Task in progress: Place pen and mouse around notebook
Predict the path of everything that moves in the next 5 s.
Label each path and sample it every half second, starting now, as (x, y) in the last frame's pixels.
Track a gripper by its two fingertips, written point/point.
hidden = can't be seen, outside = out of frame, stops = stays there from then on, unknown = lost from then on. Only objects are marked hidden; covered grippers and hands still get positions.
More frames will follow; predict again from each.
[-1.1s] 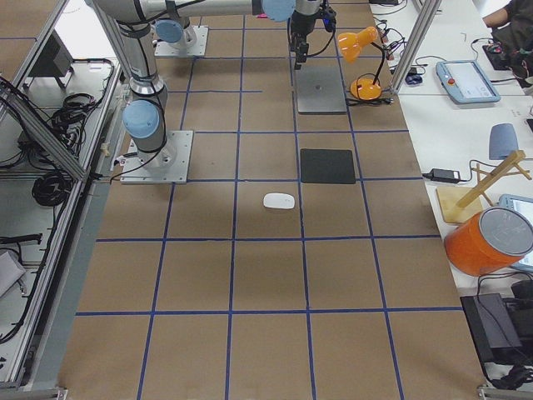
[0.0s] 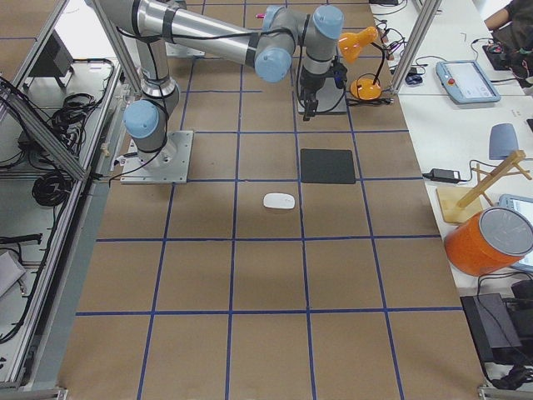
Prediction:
white computer mouse: (279, 201) (279, 201) (279, 201) (279, 201) (279, 201) (286, 192) (297, 179) (314, 162) (320, 158) (321, 161) (321, 163)
pink pen: (268, 16) (268, 16) (268, 16) (268, 16) (268, 16) (268, 16) (268, 16) (268, 15) (272, 21) (278, 29) (283, 37)
right gripper: (306, 121)/(309, 113) (293, 163)/(294, 155) (281, 201)/(282, 192) (282, 205)/(283, 195) (284, 208)/(284, 197) (291, 200)/(291, 189) (302, 187)/(302, 176) (319, 169)/(319, 159) (325, 160)/(325, 151) (326, 156)/(327, 147) (327, 152)/(328, 143)
left gripper: outside outside outside outside (265, 17)/(265, 13) (265, 17)/(265, 14) (266, 17)/(266, 14) (266, 17)/(266, 14) (271, 22)/(270, 19) (279, 29)/(275, 27) (286, 37)/(281, 35)

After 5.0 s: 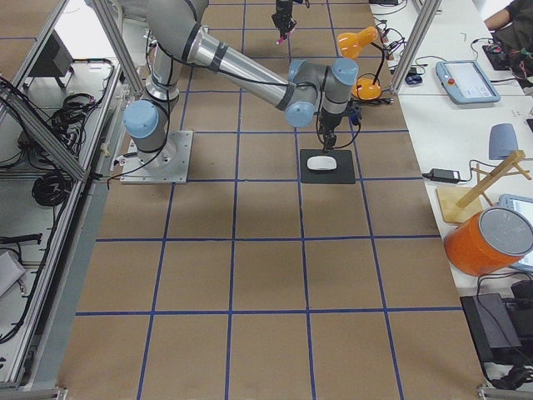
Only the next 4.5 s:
pink pen: (283, 37) (277, 56) (270, 75) (269, 83) (267, 90) stops
right gripper: (327, 152)/(328, 143) (314, 123)/(316, 114) (301, 95)/(304, 88) (293, 83)/(296, 76) (287, 72)/(290, 66) stops
left gripper: (286, 37)/(281, 35) (279, 55)/(274, 54) (273, 73)/(268, 73) (272, 81)/(266, 81) (271, 88)/(264, 88) outside outside outside outside outside

